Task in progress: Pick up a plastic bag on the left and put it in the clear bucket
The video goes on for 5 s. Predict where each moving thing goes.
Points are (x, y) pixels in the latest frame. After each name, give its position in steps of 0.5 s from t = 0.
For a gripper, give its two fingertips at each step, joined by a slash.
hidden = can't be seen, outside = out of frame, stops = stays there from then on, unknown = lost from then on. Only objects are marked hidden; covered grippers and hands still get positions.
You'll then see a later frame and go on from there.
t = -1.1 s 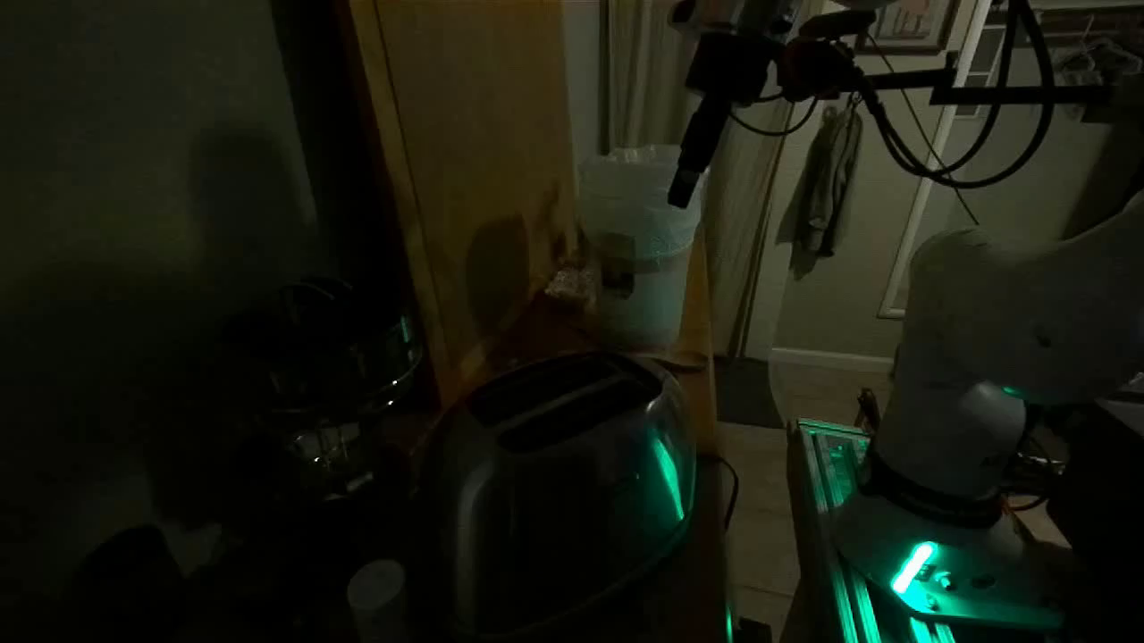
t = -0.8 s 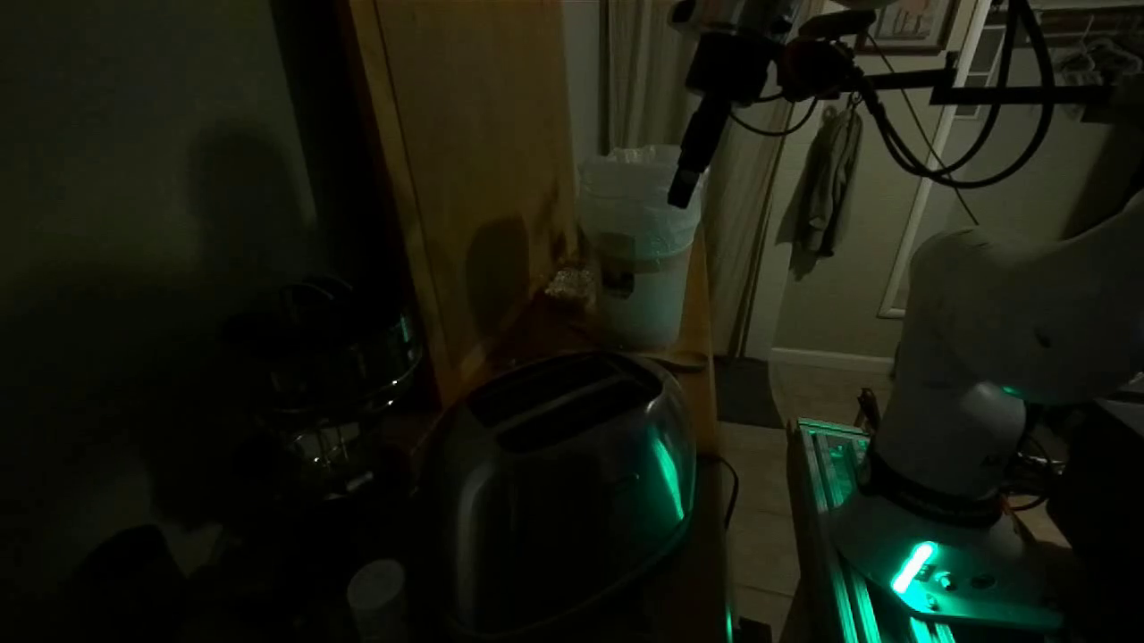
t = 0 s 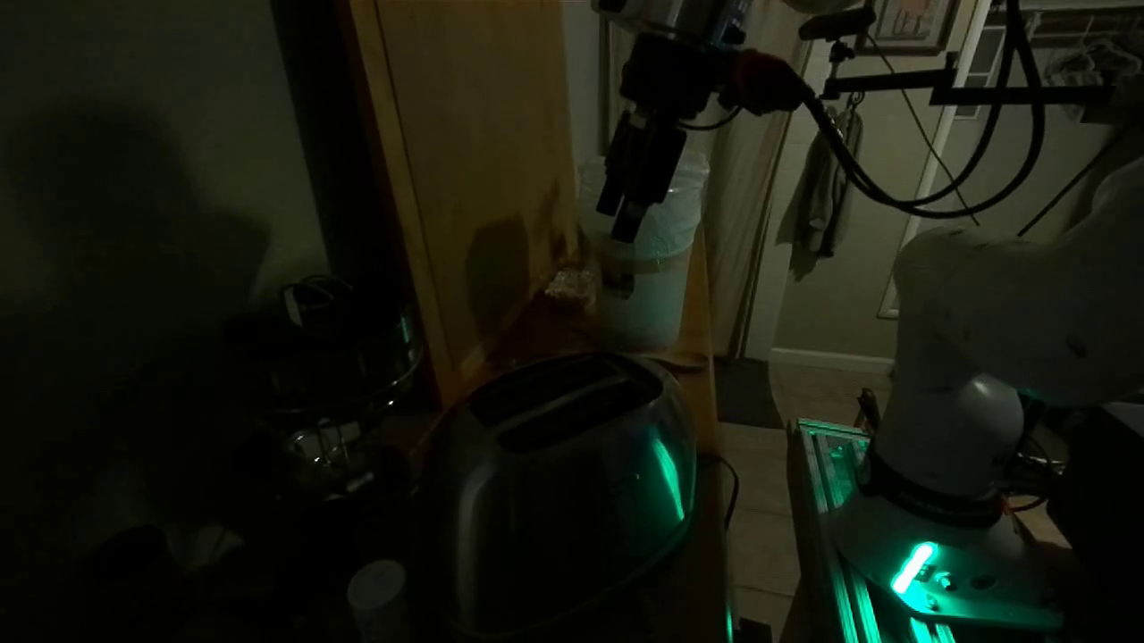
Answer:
gripper: (607, 215)/(622, 239) (599, 215)/(613, 240) (576, 203)/(588, 227) (529, 245)/(532, 270) (518, 285)/(527, 317) (501, 311)/(520, 350) (507, 346)/(530, 386) (500, 369)/(526, 409) (497, 380)/(522, 418) (497, 394)/(513, 420) (497, 400)/(500, 406)

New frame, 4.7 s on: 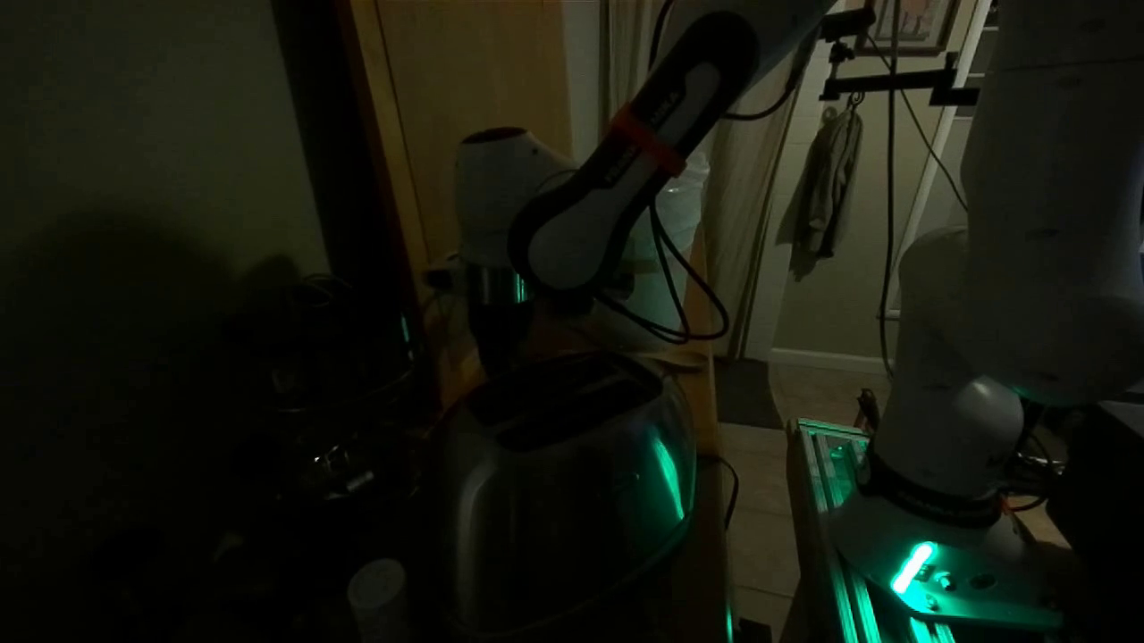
clear plastic bag: hidden hidden (509, 407) (512, 370) (519, 334) (547, 238) (573, 147) (589, 119) (608, 125) (624, 149) hidden
gripper: (498, 399)/(508, 415) (496, 401)/(497, 401) (481, 384)/(481, 384) (485, 338)/(485, 338) (485, 323)/(485, 323) (523, 196)/(523, 196) (556, 91)/(555, 92) (564, 83)/(564, 83) (597, 89)/(597, 89) (611, 89)/(603, 97) (622, 75)/(600, 93)

